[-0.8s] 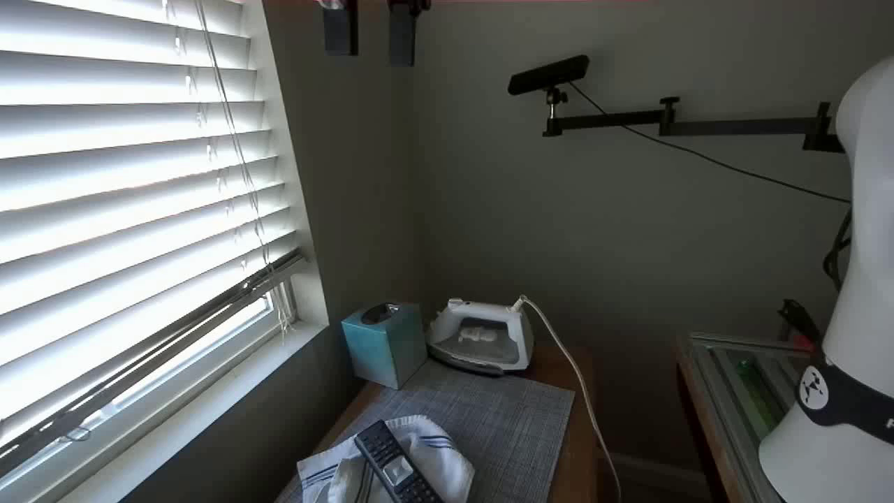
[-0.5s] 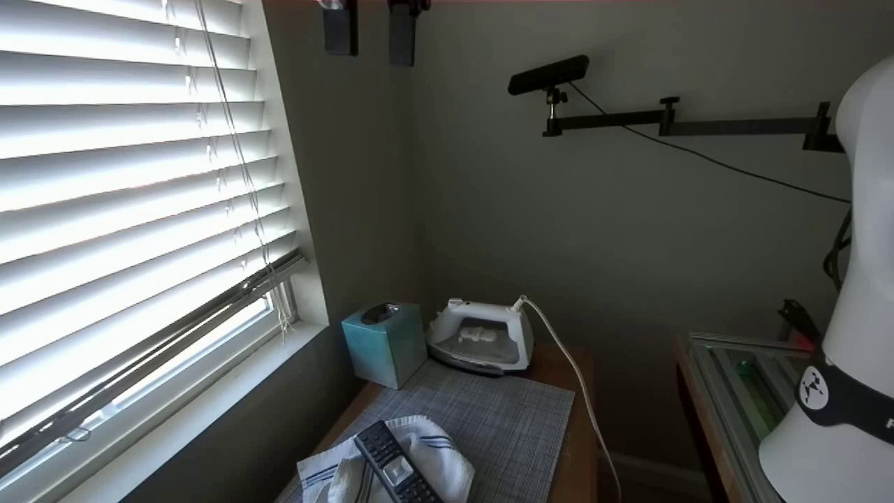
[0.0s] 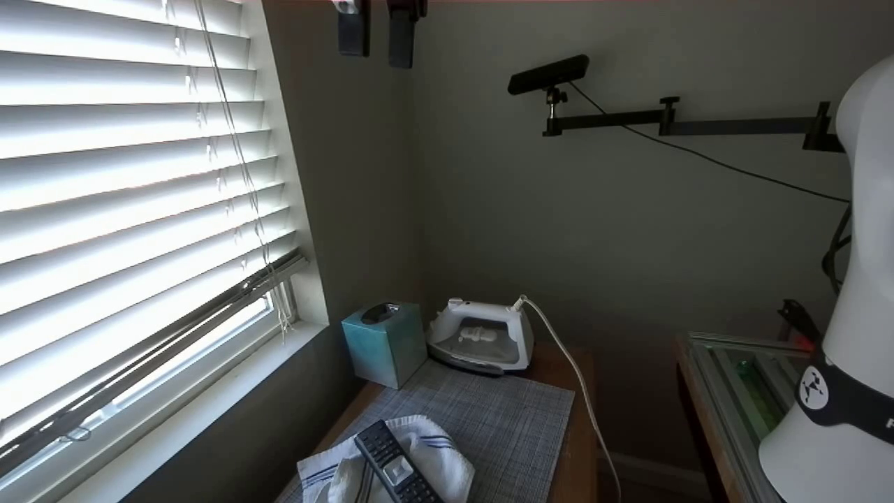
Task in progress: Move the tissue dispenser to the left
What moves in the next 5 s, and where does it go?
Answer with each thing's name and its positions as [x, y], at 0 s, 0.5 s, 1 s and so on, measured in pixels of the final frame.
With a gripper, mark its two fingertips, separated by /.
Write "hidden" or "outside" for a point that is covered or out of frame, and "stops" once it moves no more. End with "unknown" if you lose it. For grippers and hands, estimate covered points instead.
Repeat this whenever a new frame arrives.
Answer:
gripper: [400, 67]/[357, 57] [443, 88]/[417, 80] [466, 151]/[433, 157] [464, 174]/[432, 184] [430, 232]/[403, 247] [418, 261]/[392, 281] [403, 294]/[379, 319] [390, 314]/[368, 340] [376, 323]/[360, 342] [370, 336]/[366, 340] [372, 341]/[370, 343]

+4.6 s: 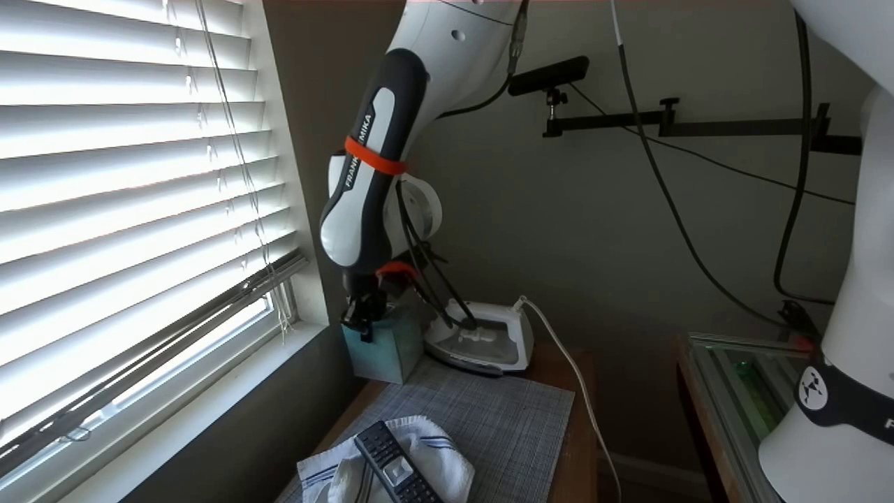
teal tissue box: [383, 342] [394, 348] [405, 354] [407, 376] [363, 452] [283, 481] [262, 493] [273, 498] [263, 501] hidden hidden
gripper: [369, 337]/[367, 339] [374, 343]/[372, 344] [402, 339]/[401, 341] [404, 376]/[405, 379] [374, 476]/[376, 481] [324, 479]/[328, 483] [306, 479]/[310, 481] [322, 498]/[327, 499] outside outside outside

